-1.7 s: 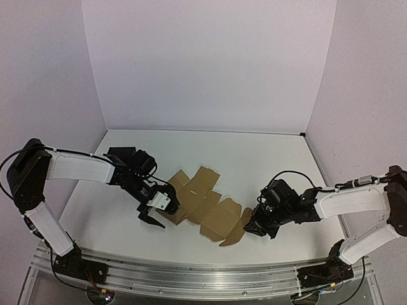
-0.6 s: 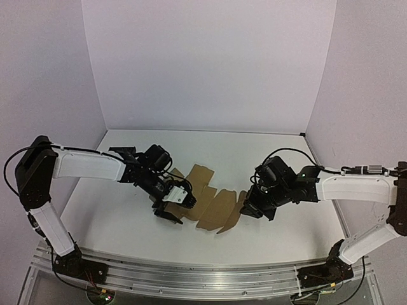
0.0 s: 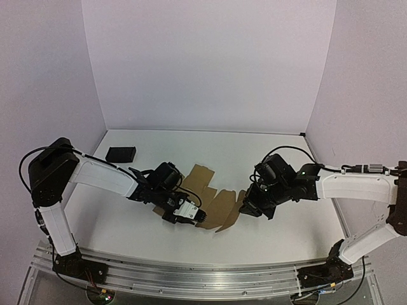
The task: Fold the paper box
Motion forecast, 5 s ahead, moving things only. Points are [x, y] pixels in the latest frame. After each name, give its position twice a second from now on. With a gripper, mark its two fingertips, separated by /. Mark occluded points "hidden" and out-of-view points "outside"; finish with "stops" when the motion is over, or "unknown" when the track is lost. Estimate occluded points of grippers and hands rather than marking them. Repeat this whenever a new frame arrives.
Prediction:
brown cardboard box: [198, 200] [199, 203] [200, 206] [204, 204] [207, 203] [205, 201] [200, 200] [195, 197] [194, 199] [196, 198] [197, 197]
robot's left gripper: [197, 216]/[193, 224] [194, 220]/[194, 220] [196, 220]/[196, 220] [201, 211]/[201, 211] [202, 210]/[202, 210] [202, 209]/[202, 209] [199, 208]/[193, 222] [181, 196]/[168, 218] [180, 210]/[166, 231] [177, 219]/[172, 227] [179, 219]/[179, 219]
robot's right gripper: [240, 211]/[240, 211] [240, 211]/[240, 211] [236, 212]/[245, 219] [244, 221]/[262, 236] [239, 215]/[252, 235] [240, 220]/[243, 227] [240, 215]/[240, 215] [235, 194]/[235, 194] [233, 187]/[233, 188] [231, 183]/[231, 183] [227, 181]/[227, 181]

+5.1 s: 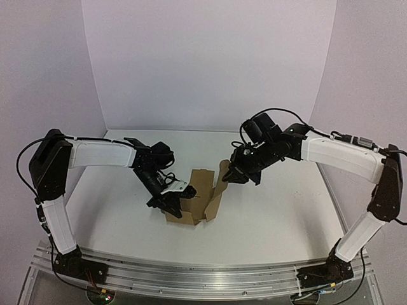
brown cardboard box: [197, 196] [192, 196] [189, 184] [192, 196] [196, 205] [198, 207] [199, 202] [200, 192] [202, 191] [198, 191] [194, 191]
robot's left gripper: [181, 217]/[181, 217] [184, 221]/[184, 221] [181, 203]/[181, 203] [174, 210]/[174, 210] [175, 211]/[175, 212] [179, 209]/[179, 209] [184, 206]/[184, 206] [184, 206]/[184, 206] [184, 205]/[184, 205] [185, 206]/[185, 206] [187, 201]/[187, 201]
robot's right gripper: [224, 180]/[224, 180] [209, 171]/[209, 171] [202, 160]/[202, 160] [222, 178]/[222, 178] [233, 205]/[233, 206] [234, 218]/[235, 219] [231, 220]/[234, 223] [236, 207]/[245, 210] [211, 179]/[231, 186] [201, 184]/[220, 192] [198, 185]/[212, 193]

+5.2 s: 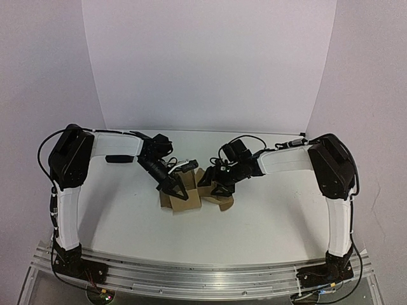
robot's left gripper: [187, 198]/[187, 198] [186, 190]/[186, 190] [186, 188]/[186, 189] [185, 189]/[186, 190] [186, 191]/[187, 192] [187, 191]/[187, 193] [187, 192]/[188, 193] [187, 192]/[187, 193] [185, 181]/[185, 186] [153, 191]/[153, 197] [158, 196]/[157, 202]
robot's right gripper: [199, 186]/[212, 194] [198, 186]/[211, 194] [198, 186]/[211, 194] [197, 188]/[211, 195] [193, 181]/[208, 184] [190, 209]/[190, 188] [197, 208]/[194, 196] [195, 202]/[193, 195] stops

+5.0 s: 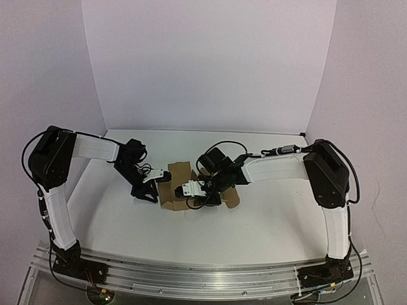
brown cardboard box: [196, 189] [200, 187] [205, 186] [204, 186] [206, 187] [209, 188] [211, 192] [212, 193] [213, 194] [211, 195] [210, 200]
robot's left gripper: [157, 196]/[157, 202] [167, 195]/[167, 201] [171, 196]/[171, 202] [170, 192]/[167, 198] [176, 198]/[173, 205] [177, 202]/[177, 203] [178, 203]/[178, 203] [179, 206]/[179, 206] [183, 208]/[183, 208] [182, 211]/[182, 211] [181, 217]/[181, 217]
robot's right gripper: [195, 205]/[194, 197] [194, 206]/[193, 197] [193, 205]/[193, 196] [192, 204]/[191, 195] [192, 205]/[192, 197] [194, 207]/[193, 198] [193, 175]/[201, 163] [214, 187]/[227, 190] [212, 192]/[223, 197] [211, 193]/[221, 197] [205, 199]/[217, 203]

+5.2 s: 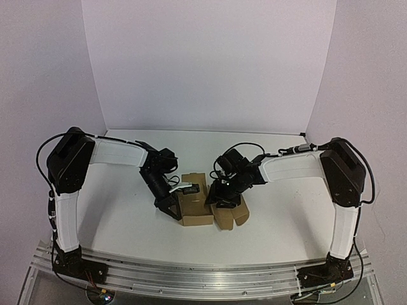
brown cardboard box: [210, 202] [209, 203] [207, 202] [207, 156] [207, 88] [205, 76] [205, 77] [208, 81] [212, 84] [210, 107] [206, 132]
robot's left gripper: [180, 219]/[180, 219] [181, 212]/[181, 213] [194, 173]/[193, 185] [184, 101]/[189, 115] [162, 98]/[168, 127] [176, 87]/[193, 113] [175, 79]/[194, 102] [183, 85]/[195, 101] [184, 86]/[195, 101] [180, 91]/[191, 106] [183, 113]/[191, 130]
robot's right gripper: [206, 203]/[216, 207] [211, 207]/[213, 207] [213, 205]/[214, 206] [214, 167]/[214, 168] [214, 101]/[214, 102] [207, 92]/[207, 93] [205, 92]/[205, 93] [205, 91]/[205, 91] [206, 93]/[206, 99] [218, 116]/[221, 125] [225, 123]/[235, 126]

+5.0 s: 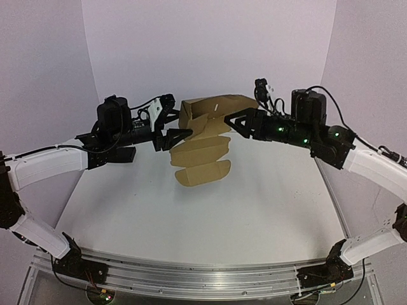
brown cardboard box: [206, 133] [208, 156] [211, 177] [213, 197] [211, 206] [215, 210] [221, 222] [222, 225] [224, 227] [220, 223] [218, 222]
robot's left gripper: [184, 115]/[191, 132] [189, 132]/[191, 150] [195, 161]/[193, 178] [195, 179]/[194, 195] [195, 173]/[196, 184] [199, 188]/[198, 200] [204, 203]/[205, 216] [203, 206]/[204, 222] [203, 208]/[202, 226] [202, 204]/[205, 222] [198, 203]/[202, 223]
robot's right gripper: [225, 120]/[235, 122] [235, 98]/[247, 86] [222, 144]/[229, 133] [216, 171]/[222, 162] [212, 175]/[220, 165] [201, 166]/[211, 157] [216, 186]/[229, 181] [213, 193]/[225, 187] [212, 195]/[223, 189] [208, 203]/[217, 197] [207, 198]/[217, 192]

